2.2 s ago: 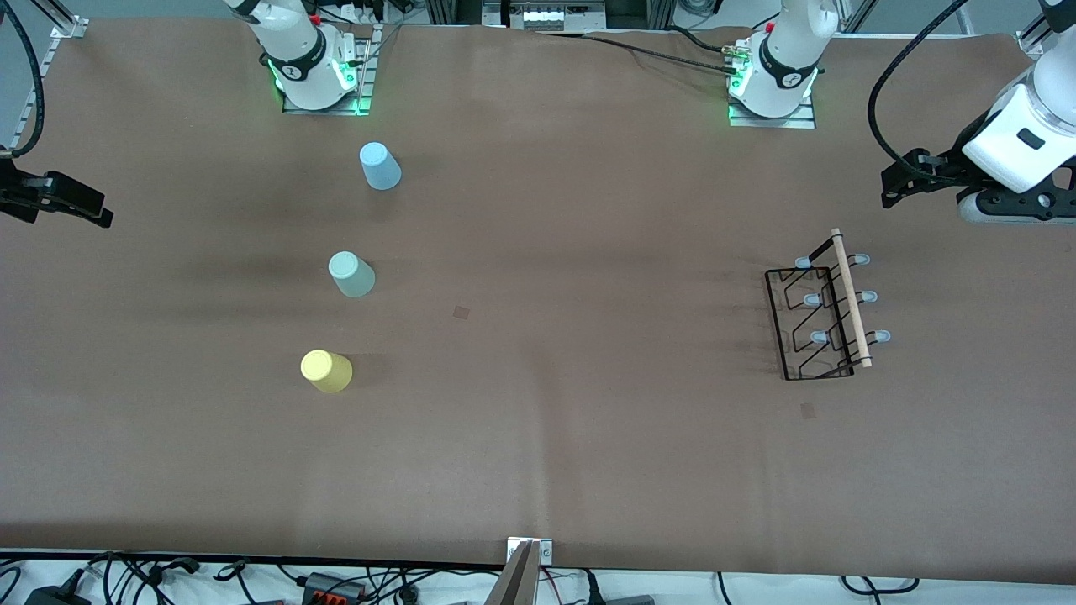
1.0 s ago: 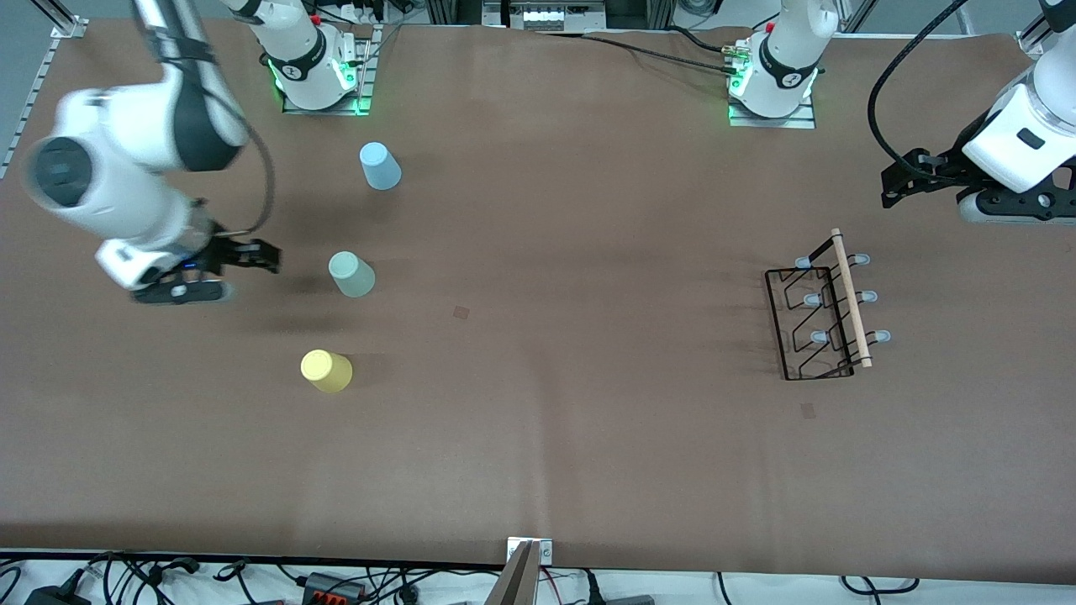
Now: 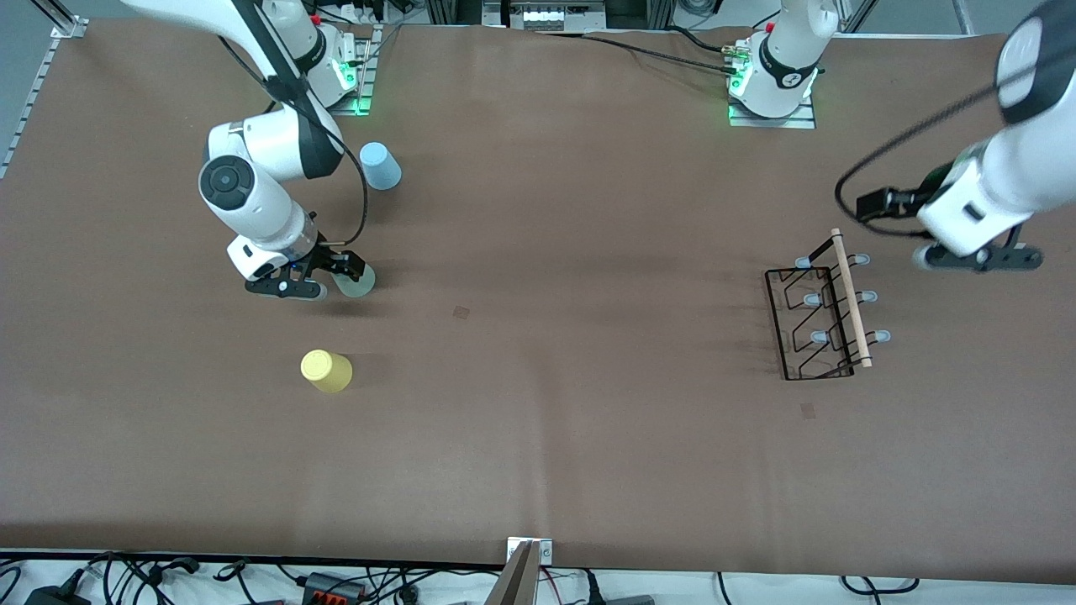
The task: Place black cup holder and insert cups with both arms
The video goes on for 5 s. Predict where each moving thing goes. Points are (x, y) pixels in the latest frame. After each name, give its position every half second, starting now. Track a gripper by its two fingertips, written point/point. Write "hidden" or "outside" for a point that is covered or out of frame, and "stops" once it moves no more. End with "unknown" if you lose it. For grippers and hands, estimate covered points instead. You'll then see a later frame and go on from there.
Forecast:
black wire cup holder with wooden handle: (826, 314) (826, 314) (825, 314) (821, 314) (822, 315) (773, 307) (668, 290) (609, 283) (586, 284) (563, 285) (555, 286)
robot's left gripper: (863, 215)/(925, 216) (830, 285)/(884, 286) (814, 294)/(859, 294) (830, 296)/(849, 296) (837, 299)/(846, 298) (822, 291)/(832, 291) (682, 255)/(690, 258) (585, 246)/(593, 248) (555, 262)/(563, 263) (553, 261)/(561, 261) (538, 260)/(578, 261)
robot's right gripper: (310, 274)/(354, 278) (323, 274)/(365, 279) (326, 273)/(368, 278) (327, 272)/(369, 277) (329, 272)/(371, 277) stops

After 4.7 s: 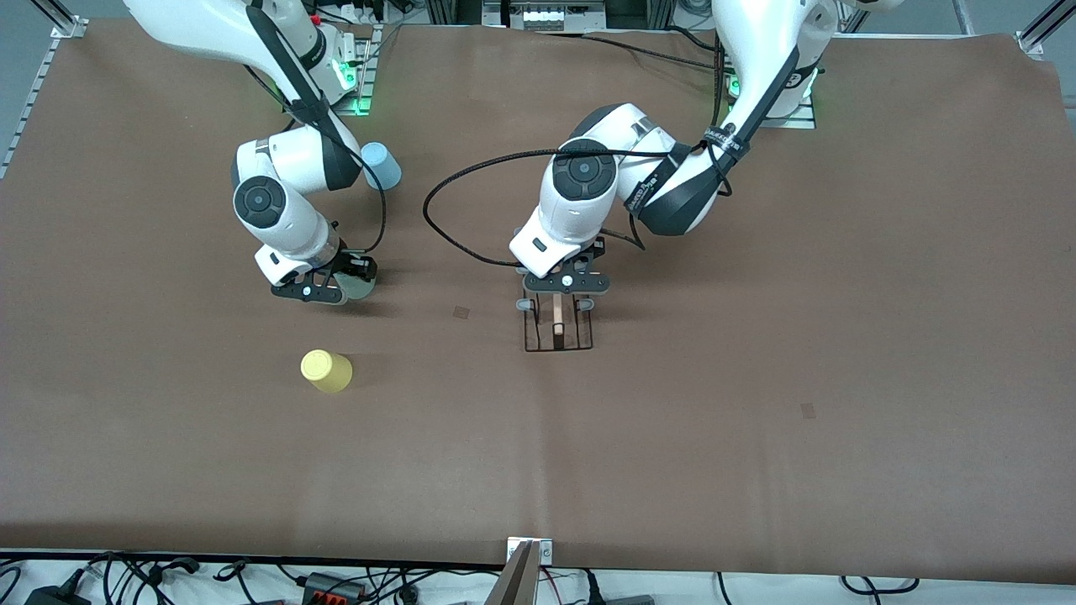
pale green cup: (353, 279) (351, 279) (339, 274) (372, 228) (476, 195) (493, 210) (504, 213) (514, 212) (518, 214) (523, 219) (522, 223)
robot's left gripper: (548, 260)/(566, 261) (563, 262)/(615, 265) (738, 274)/(800, 280) (881, 283)/(949, 299) (895, 256)/(963, 271) (904, 223)/(974, 230) (900, 208)/(969, 212) stops
robot's right gripper: (335, 274)/(366, 278) (335, 276)/(365, 279) (316, 269)/(348, 273) (352, 218)/(385, 225) (461, 180)/(492, 194) (475, 198)/(503, 216) (489, 200)/(516, 218) (501, 197)/(528, 214) (504, 200)/(531, 217) (506, 206)/(533, 223) (505, 211)/(531, 228)

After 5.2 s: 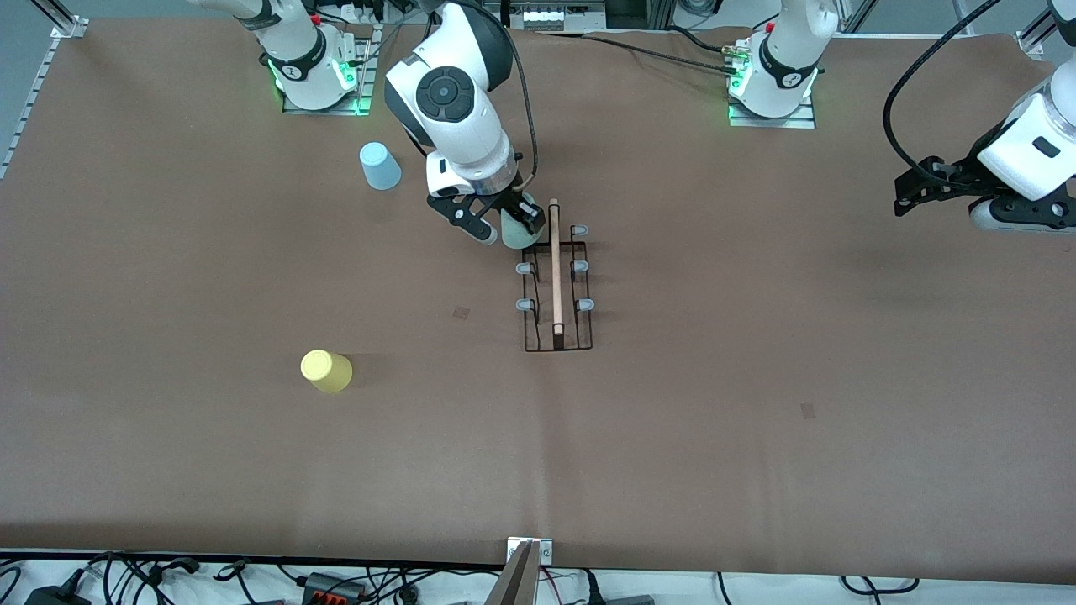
yellow cup: (326, 370) (326, 370) (326, 370) (326, 370) (332, 371) (333, 371) (333, 371) (330, 373) (355, 351) (459, 300) (488, 298)
robot's right gripper: (506, 213)/(532, 230) (498, 215)/(536, 237) (374, 248)/(423, 257) (265, 319)/(315, 313) (307, 361)/(352, 353) (302, 364)/(347, 357) (302, 371)/(346, 364) (308, 375)/(341, 369) (330, 344)/(364, 344) (458, 281)/(489, 291) (495, 272)/(526, 282)

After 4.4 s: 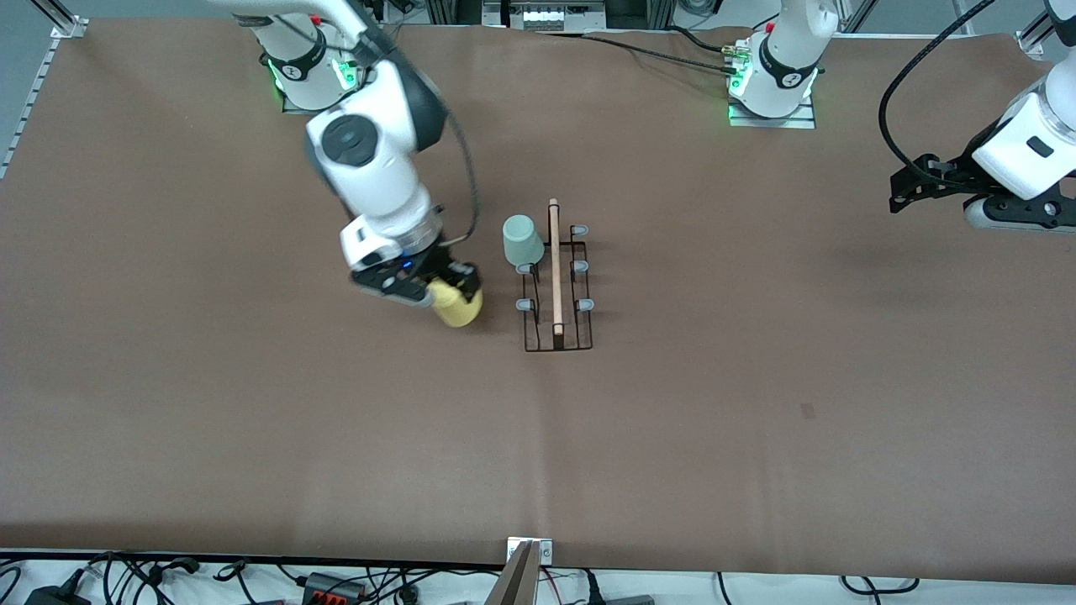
yellow cup: (454, 301) (483, 299) (511, 296) (522, 300) (528, 309) stops
robot's right gripper: (439, 290)/(471, 299) (490, 270)/(521, 280) (502, 284)/(532, 292) (500, 287)/(537, 297) (404, 273)/(452, 290) (158, 236)/(218, 241) outside/(41, 198) (24, 189)/(92, 198) (40, 203)/(108, 210) (48, 207)/(118, 213) (52, 208)/(117, 213)

